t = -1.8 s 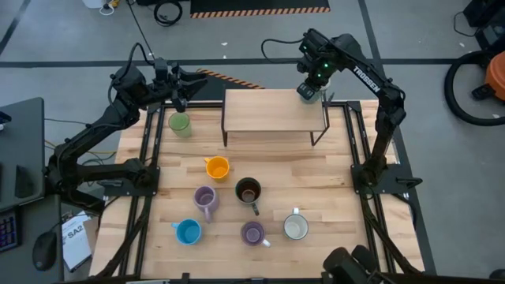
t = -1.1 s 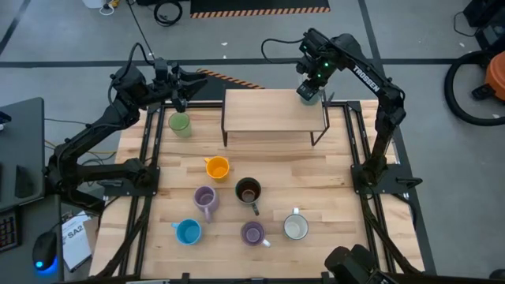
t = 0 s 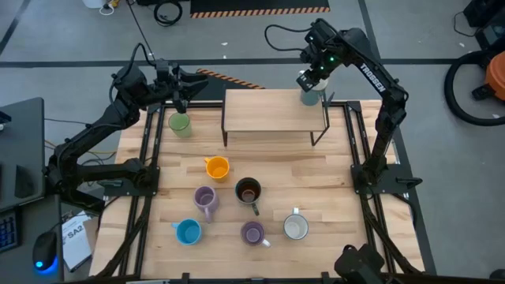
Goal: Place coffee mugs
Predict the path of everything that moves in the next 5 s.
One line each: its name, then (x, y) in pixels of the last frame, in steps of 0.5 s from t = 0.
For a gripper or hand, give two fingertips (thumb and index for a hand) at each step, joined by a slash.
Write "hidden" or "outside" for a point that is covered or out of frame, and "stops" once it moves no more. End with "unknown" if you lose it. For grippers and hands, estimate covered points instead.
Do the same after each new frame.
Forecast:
hand on the right: outside outside outside (370, 282)/(363, 270) (379, 282)/(373, 275) outside (380, 282)/(376, 271) outside (390, 282)/(387, 274) (383, 282)/(378, 268) (380, 282)/(374, 270)
robot's right gripper: (306, 83)/(311, 80) (295, 63)/(299, 59) (301, 65)/(303, 63) (323, 69)/(325, 68) (325, 69)/(327, 67) (314, 78)/(320, 72) (311, 84)/(311, 75) (322, 90)/(322, 81) (325, 93)/(324, 84) (325, 96)/(322, 88) (319, 96)/(317, 92)

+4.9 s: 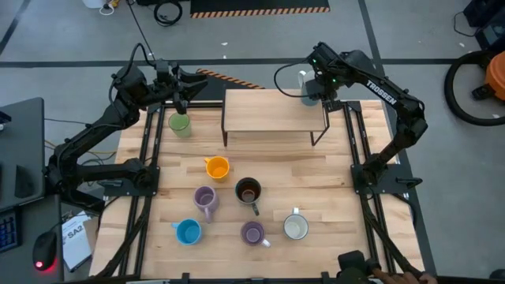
robot's left gripper: (207, 76)/(208, 82) (207, 76)/(208, 82) (207, 77)/(208, 83) (207, 77)/(207, 83) (207, 78)/(207, 83) (207, 77)/(207, 83) (207, 77)/(207, 83) (207, 77)/(207, 83) (210, 83)/(210, 88) (215, 117)/(214, 121) (216, 144)/(217, 147)
robot's right gripper: (320, 96)/(318, 91) (314, 98)/(314, 96) (312, 96)/(312, 94) (313, 97)/(313, 95) (313, 98)/(314, 96) (315, 96)/(315, 92) (314, 92)/(314, 85) (314, 89)/(315, 82) (310, 82)/(312, 75) (302, 84)/(305, 78) (302, 93)/(305, 88)

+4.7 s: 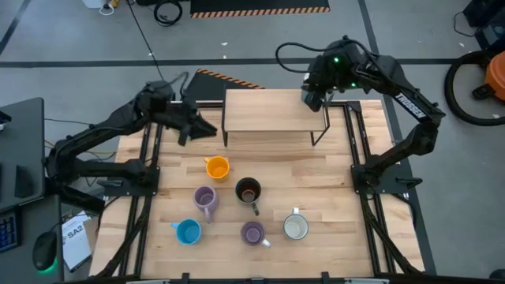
yellow mug: (217, 168) (217, 168) (217, 168) hidden hidden hidden (218, 165) (218, 152) (218, 139) (220, 124) (228, 102)
robot's left gripper: (217, 130)/(216, 134) (219, 149)/(221, 153) (223, 169)/(227, 173) (219, 173)/(224, 178) (222, 173)/(227, 178) (224, 171)/(229, 175) (223, 172)/(228, 176) (222, 176)/(223, 177) (208, 158)/(209, 159) (213, 125)/(213, 126) (223, 106)/(223, 108)
robot's right gripper: (301, 88)/(304, 82) (300, 100)/(302, 95) (294, 127)/(295, 122) (293, 138)/(294, 131) (293, 140)/(294, 133) (292, 139)/(293, 133) (291, 138)/(292, 132) (291, 138)/(291, 132) (291, 138)/(291, 132) (290, 134)/(292, 128) (290, 123)/(292, 116)

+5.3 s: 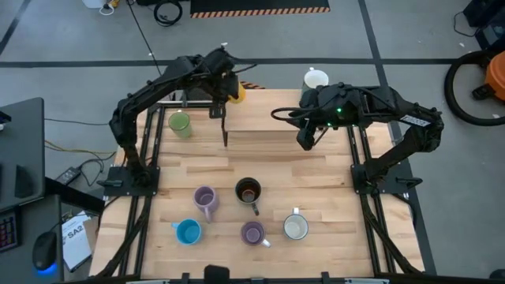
robot's right gripper: (286, 121)/(289, 115) (281, 122)/(284, 116) (280, 122)/(283, 117) (280, 128)/(282, 122) (280, 131)/(281, 125) (278, 130)/(280, 125) (278, 130)/(280, 125) (276, 128)/(278, 123) stops

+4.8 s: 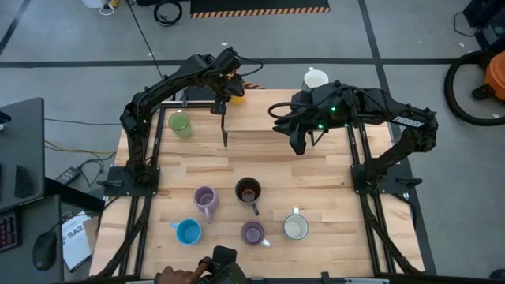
robot's left gripper: (230, 96)/(229, 99) (232, 94)/(232, 97) (233, 94)/(233, 99) (234, 91)/(234, 98) (234, 89)/(234, 96) (235, 83)/(237, 91) (220, 117)/(222, 123) (217, 118)/(220, 124) (192, 129)/(196, 134) (180, 122)/(184, 127) (183, 127)/(186, 132)
robot's right gripper: (273, 128)/(274, 123) (273, 128)/(275, 122) (272, 126)/(274, 121) (272, 127)/(274, 121) (272, 131)/(273, 125) (272, 135)/(273, 129) (273, 139)/(273, 132) (272, 140)/(272, 134) (268, 124)/(269, 118) (260, 119)/(261, 113) (256, 123)/(256, 117)

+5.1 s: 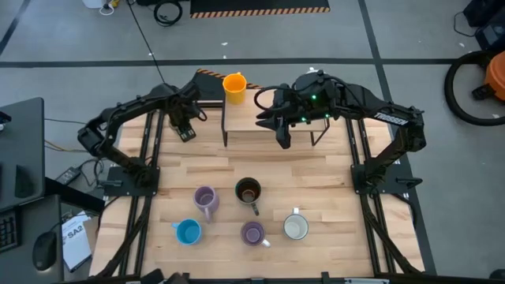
light green mug: (180, 125) (180, 127) (179, 134) (185, 147) (189, 160) (200, 159) hidden hidden (215, 163) stops
robot's left gripper: (183, 128)/(186, 133) (184, 132)/(185, 134) (184, 139)/(185, 140) (191, 150)/(192, 151) (196, 165)/(197, 166) (205, 169)/(206, 170) (206, 170)/(206, 171) (206, 169)/(205, 170) (207, 168)/(205, 170) (207, 166)/(204, 169) (208, 163)/(203, 168)
robot's right gripper: (255, 124)/(256, 118) (255, 125)/(256, 119) (257, 128)/(258, 122) (262, 135)/(262, 129) (268, 139)/(268, 133) (270, 153)/(269, 147) (270, 160)/(269, 154) (267, 157)/(266, 150) stops

